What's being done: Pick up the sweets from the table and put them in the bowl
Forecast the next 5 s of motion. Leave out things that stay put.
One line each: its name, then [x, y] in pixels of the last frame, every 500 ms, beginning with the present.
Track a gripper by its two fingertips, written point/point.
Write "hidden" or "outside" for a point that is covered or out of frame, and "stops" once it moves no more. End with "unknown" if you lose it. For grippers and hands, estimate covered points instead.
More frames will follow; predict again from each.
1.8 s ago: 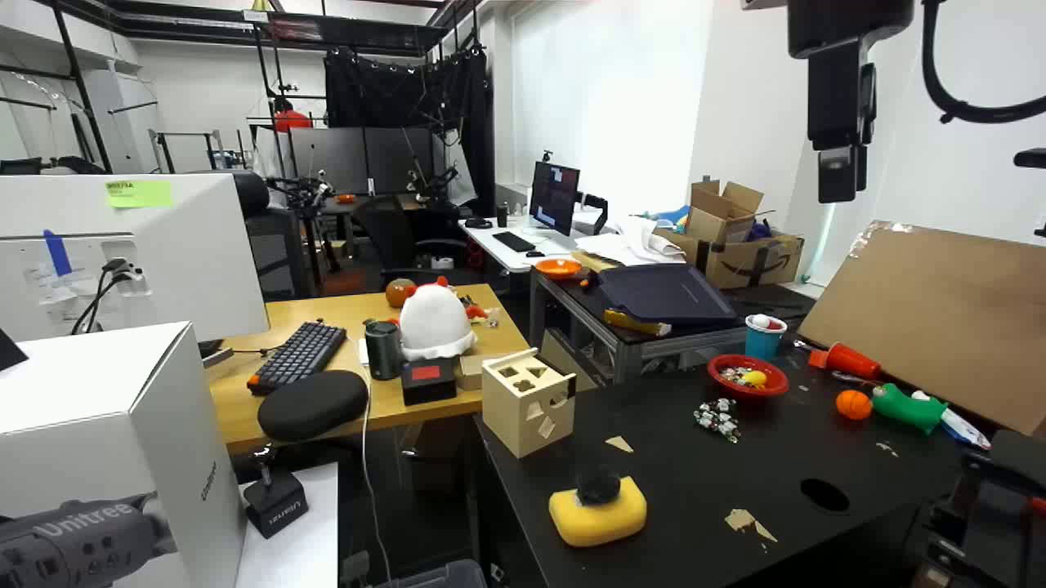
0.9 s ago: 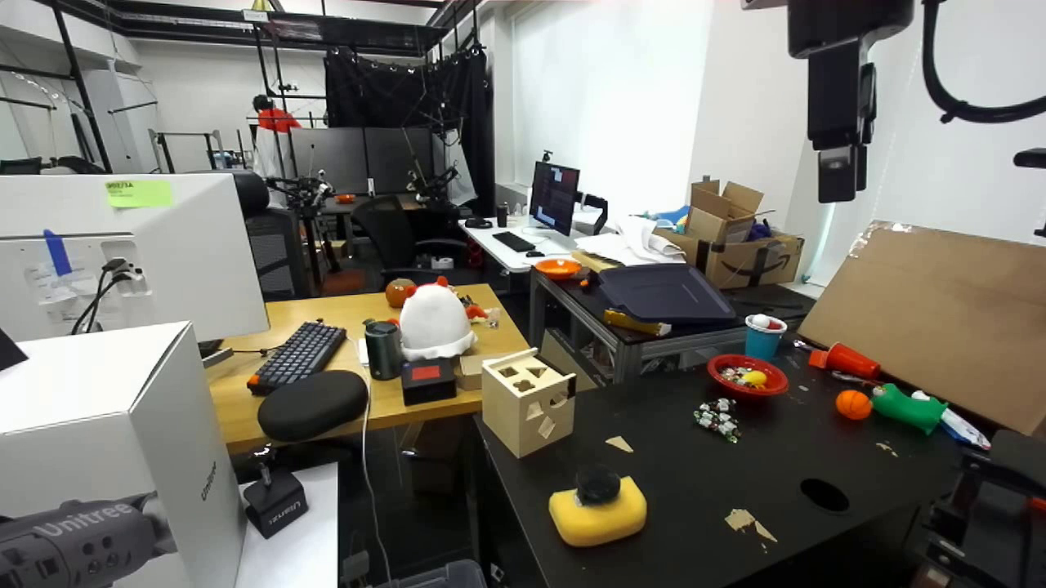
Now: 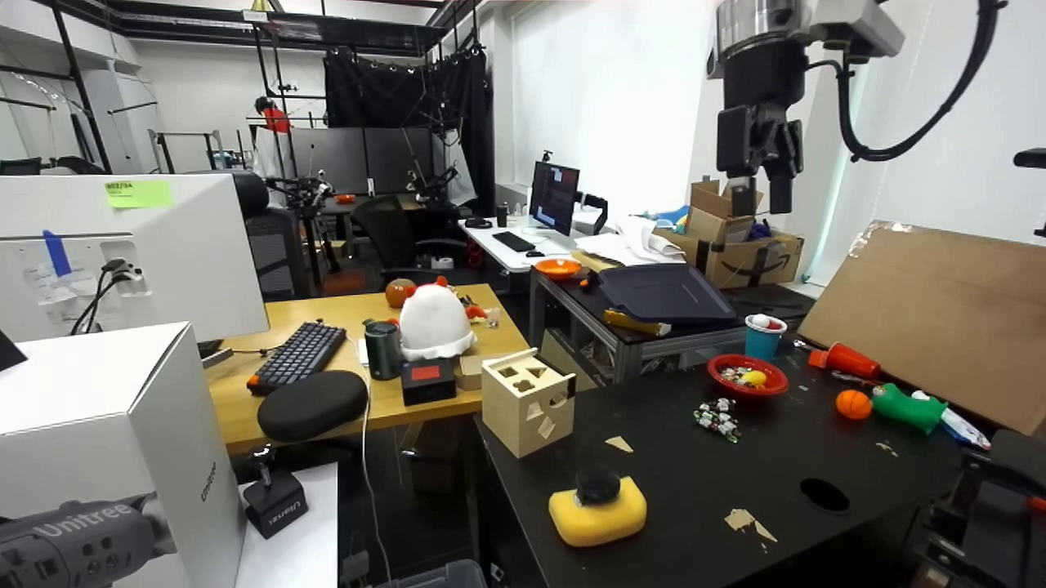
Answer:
gripper: [776, 214]/[744, 215] [712, 259]/[672, 263] [698, 309]/[649, 311] [708, 359]/[656, 356] [738, 382]/[683, 379] [722, 387]/[668, 380] [720, 394]/[670, 387] [724, 425]/[679, 415] [716, 444]/[684, 426] [711, 431]/[690, 409] [722, 432]/[708, 409]

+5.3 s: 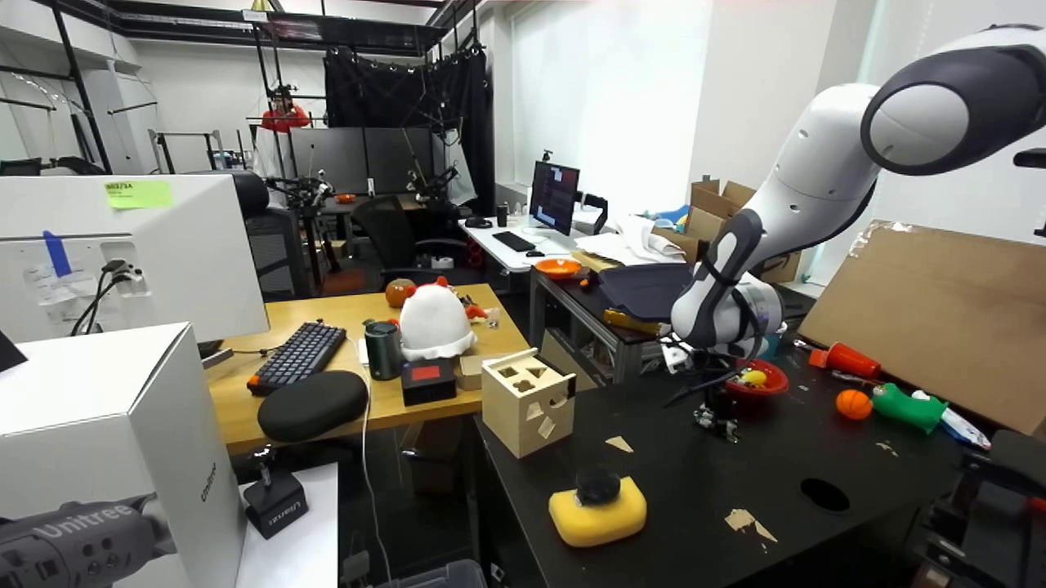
wrapped sweet: [706, 420] [706, 420] [706, 420] [706, 420] [706, 420] [706, 420] [708, 421] [706, 423] [698, 416] [721, 388] [731, 376]
gripper: [721, 431]/[710, 407] [720, 440]/[712, 416] [725, 444]/[719, 421] [709, 438]/[705, 415] [706, 437]/[703, 413] [707, 437]/[704, 414] [704, 436]/[703, 425] [703, 434]/[702, 428] [696, 422]/[695, 416] [715, 394]/[713, 388] [750, 367]/[747, 363]

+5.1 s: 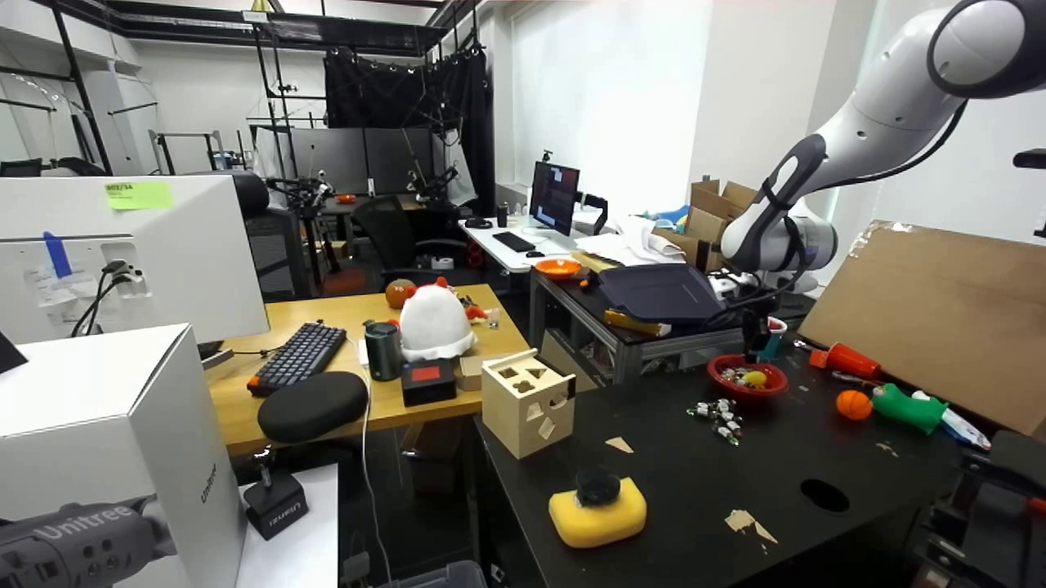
wrapped sweet: [701, 410] [701, 410] [701, 410] [701, 410] [701, 410] [701, 410] [701, 410] [701, 411] [698, 411] [686, 405] [682, 382]
gripper: [750, 362]/[748, 358] [739, 351]/[736, 346] [735, 367]/[722, 352] [706, 377]/[685, 361] [719, 406]/[698, 391] [711, 413]/[693, 396] [710, 416]/[694, 400] [709, 422]/[697, 407] [703, 417]/[699, 413] [683, 406]/[681, 403] [681, 384]/[679, 381]

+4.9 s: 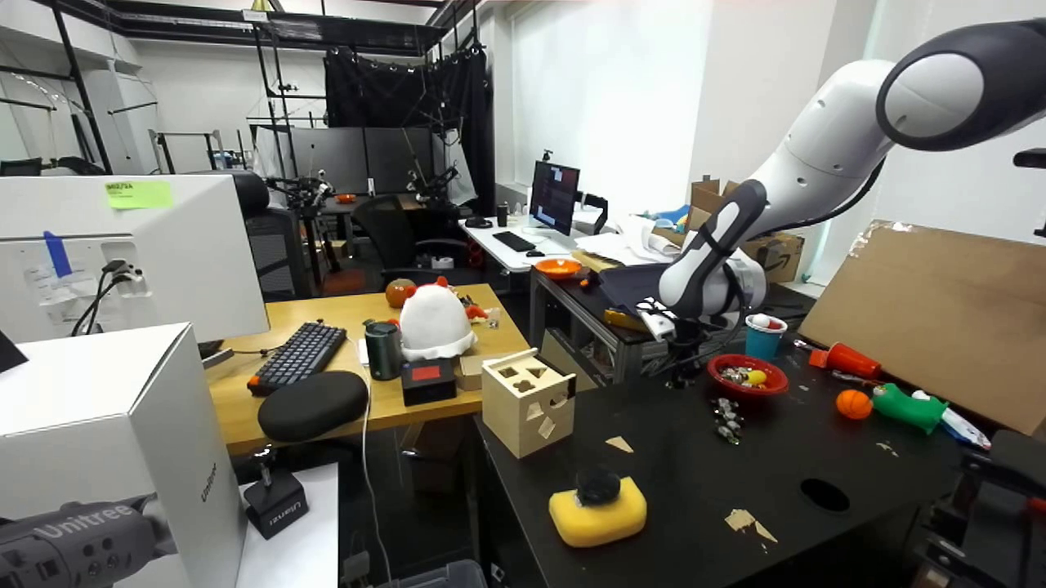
wrapped sweet: [678, 384] [710, 372] [737, 369] [740, 375] [740, 377] [740, 377] [740, 377] hidden hidden hidden hidden
gripper: [678, 386]/[676, 383] [709, 376]/[707, 372] [739, 373]/[737, 370] [753, 362]/[752, 359] [740, 367]/[734, 355] [715, 384]/[700, 362] [713, 403]/[695, 382] [724, 419]/[707, 399] [738, 434]/[722, 413] [741, 448]/[726, 426] [743, 457]/[728, 434]

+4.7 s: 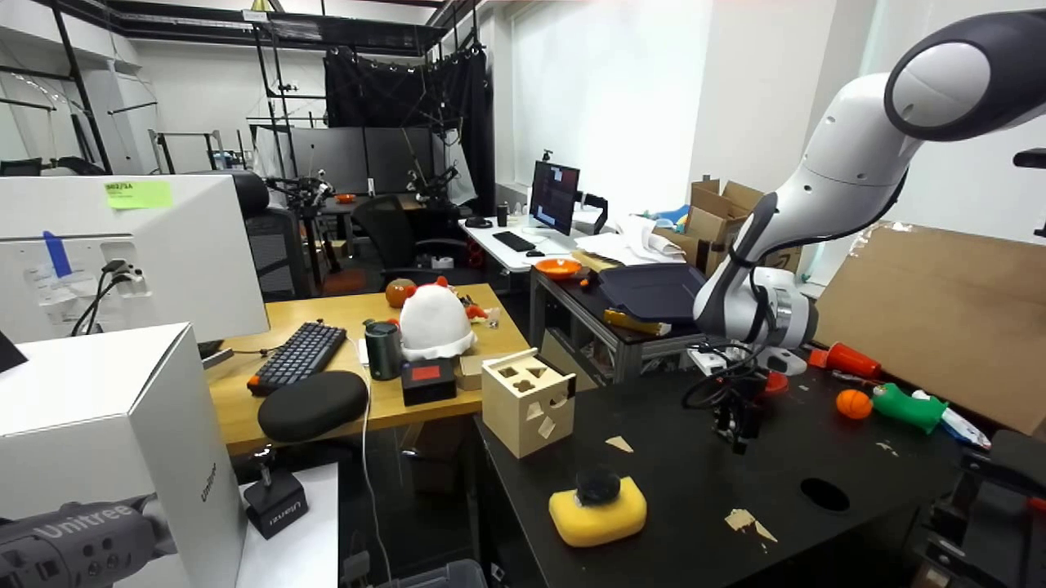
wrapped sweet: [731, 425] [731, 425] [731, 425] [731, 425] [731, 425] [731, 425] [731, 425] [730, 425] [726, 422] [715, 410] [722, 387]
wrapped sweet: [726, 415] [726, 415] [726, 415] [726, 415] [726, 415] [726, 415] [726, 415] [725, 415] [720, 416] [707, 409] [695, 408]
gripper: [739, 452]/[723, 430] [746, 457]/[731, 433] [738, 436]/[725, 410] [745, 433]/[736, 407] [749, 441]/[745, 416] [736, 433]/[734, 408] [729, 435]/[726, 410] [730, 438]/[726, 415] [726, 429]/[725, 420] [709, 416]/[709, 413] [713, 390]/[712, 387]

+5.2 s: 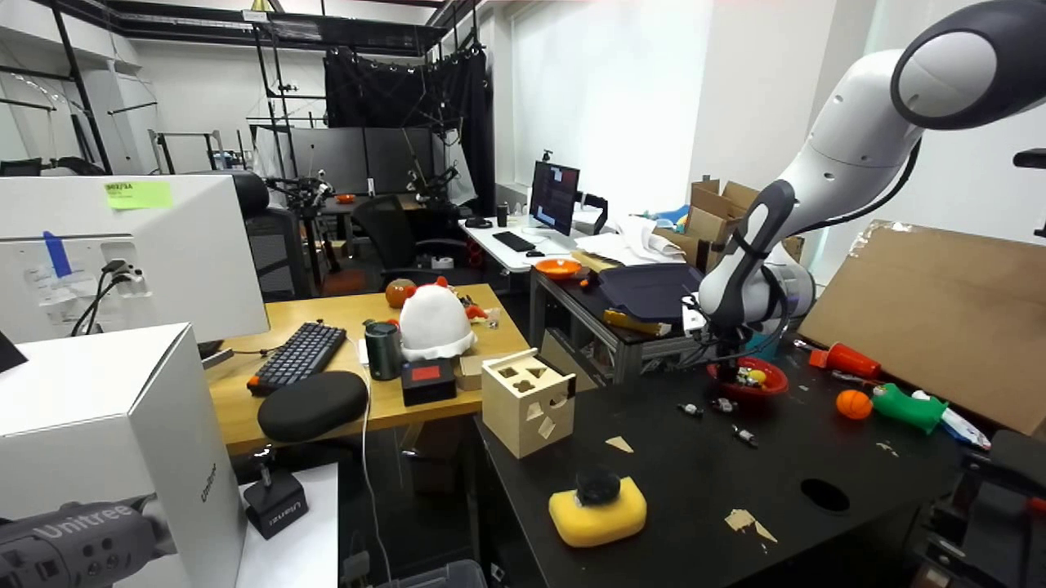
gripper: [721, 382]/[721, 379] [751, 358]/[751, 355] [754, 357]/[751, 345] [717, 375]/[708, 349] [697, 385]/[687, 361] [695, 394]/[685, 372] [696, 405]/[685, 384] [693, 414]/[680, 394] [696, 418]/[684, 397] [694, 419]/[687, 405] [687, 415]/[685, 409]

